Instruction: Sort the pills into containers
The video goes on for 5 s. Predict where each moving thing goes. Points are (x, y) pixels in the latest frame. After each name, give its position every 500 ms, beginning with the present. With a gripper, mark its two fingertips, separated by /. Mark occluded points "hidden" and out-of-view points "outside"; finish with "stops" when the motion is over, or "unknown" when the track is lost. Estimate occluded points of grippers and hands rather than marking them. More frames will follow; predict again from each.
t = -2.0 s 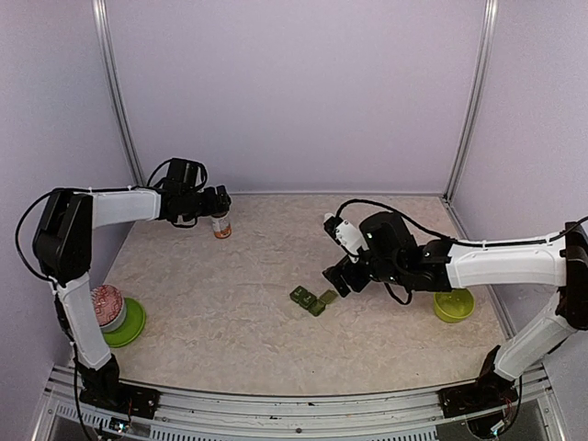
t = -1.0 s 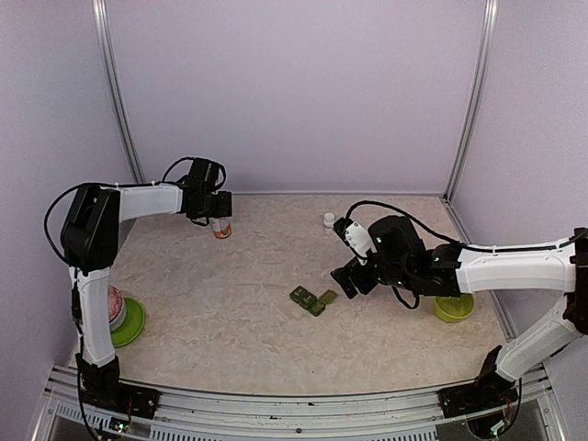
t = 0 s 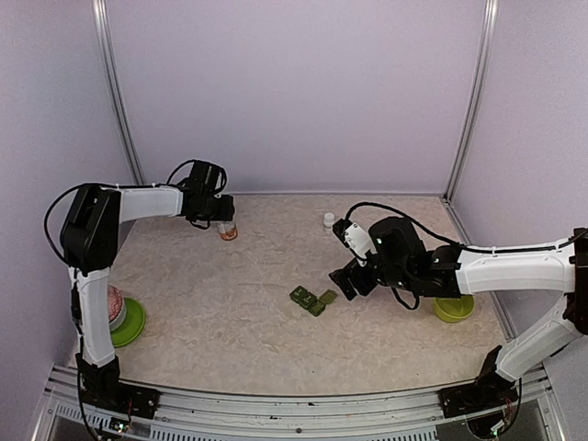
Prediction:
pill bottle with orange and white label: (227, 227) (267, 241) (309, 253) (323, 258) (325, 257) (327, 253) (327, 256) (327, 256) (329, 256) (328, 255) (325, 260)
grey bottle cap: hidden (259, 225) (295, 230) (307, 238) (304, 236) (304, 231) (306, 235) (305, 235) (306, 234) (306, 233) (303, 240)
robot's left gripper: (217, 212)/(234, 212) (254, 219)/(268, 220) (295, 230)/(303, 236) (311, 235)/(311, 247) (310, 234)/(307, 250) (310, 227)/(307, 243) (313, 232)/(310, 248) (312, 232)/(310, 248) (311, 230)/(311, 245) (311, 230)/(311, 245) (306, 225)/(302, 256)
robot's right gripper: (331, 276)/(361, 249) (316, 284)/(338, 253) (317, 285)/(333, 249) (320, 280)/(332, 245) (322, 281)/(326, 250) (317, 283)/(319, 257) (319, 274)/(320, 252) (319, 272)/(319, 255) (319, 276)/(319, 253) (317, 272)/(319, 255) (319, 274)/(320, 258)

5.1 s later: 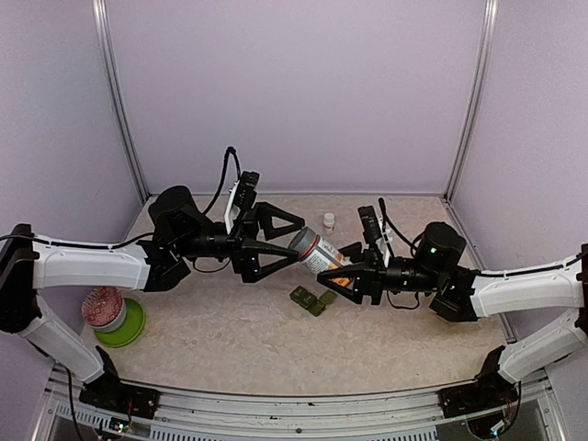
pill bottle with orange and white label: (324, 260) (320, 264) (322, 261) (327, 253) (327, 252) (323, 255) (329, 244) (337, 236) (332, 248) stops
grey bottle cap: (302, 241) (297, 247) (299, 243) (305, 235) (305, 232) (302, 233) (309, 224) (318, 216) (310, 230) stops
robot's left gripper: (303, 223)/(297, 256) (304, 233)/(293, 265) (304, 233)/(299, 249) (308, 230)/(306, 237) (311, 226)/(309, 237) (315, 228)/(313, 242) (311, 229)/(312, 244) (306, 226)/(307, 242) (309, 219)/(311, 234) (319, 223)/(319, 239) (319, 225)/(319, 239)
robot's right gripper: (319, 276)/(319, 261) (317, 283)/(312, 270) (316, 277)/(315, 263) (320, 268)/(325, 251) (310, 277)/(313, 262) (308, 270)/(315, 256) (319, 255)/(328, 243) (329, 251)/(337, 238) (320, 268)/(324, 253) (316, 269)/(322, 256) (320, 264)/(327, 250)

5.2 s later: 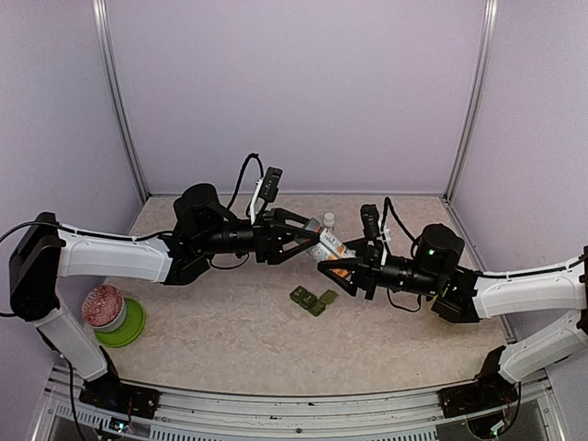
pill bottle with orange and white label: (332, 252) (332, 255) (335, 257) (337, 258) (348, 261) (359, 264) (369, 267) (370, 274) (371, 281) (371, 285) (367, 288)
grey bottle cap: (310, 231) (307, 234) (304, 232) (294, 223) hidden hidden hidden hidden hidden hidden hidden
robot's left gripper: (317, 226)/(319, 238) (314, 229)/(315, 235) (306, 224)/(311, 224) (292, 218)/(301, 217) (260, 237)/(274, 237) (251, 264)/(267, 266) (246, 273)/(262, 275) (241, 272)/(262, 276) (237, 266)/(268, 272) (263, 267)/(291, 277) (284, 264)/(308, 279)
robot's right gripper: (320, 264)/(327, 250) (322, 268)/(328, 253) (325, 271)/(333, 255) (330, 274)/(337, 256) (344, 275)/(350, 255) (356, 279)/(362, 260) (358, 284)/(365, 265) (360, 288)/(366, 269) (362, 295)/(368, 277) (359, 300)/(366, 283) (357, 302)/(364, 286)

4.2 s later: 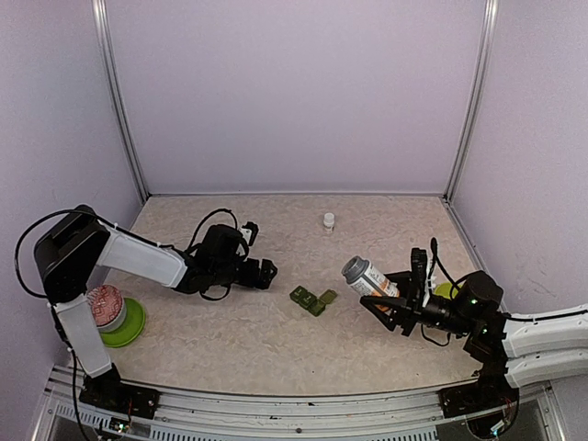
pill bottle with orange and white label: (372, 284) (369, 286) (366, 289) (362, 293) (358, 297) (354, 301) (351, 301) (346, 303) stops
robot's left gripper: (245, 264)/(276, 271) (276, 263)/(302, 275) (292, 266)/(315, 285) (297, 269)/(318, 292) (300, 270)/(320, 294) (299, 270)/(319, 294) (297, 270)/(318, 293) (297, 271)/(318, 293) (296, 272)/(318, 292) (292, 275)/(316, 289) (294, 276)/(318, 289)
robot's right gripper: (362, 298)/(368, 280) (358, 302)/(364, 285) (356, 303)/(363, 286) (353, 307)/(360, 291) (349, 311)/(356, 296) (345, 315)/(353, 301) (341, 311)/(350, 298) (336, 319)/(346, 306) stops

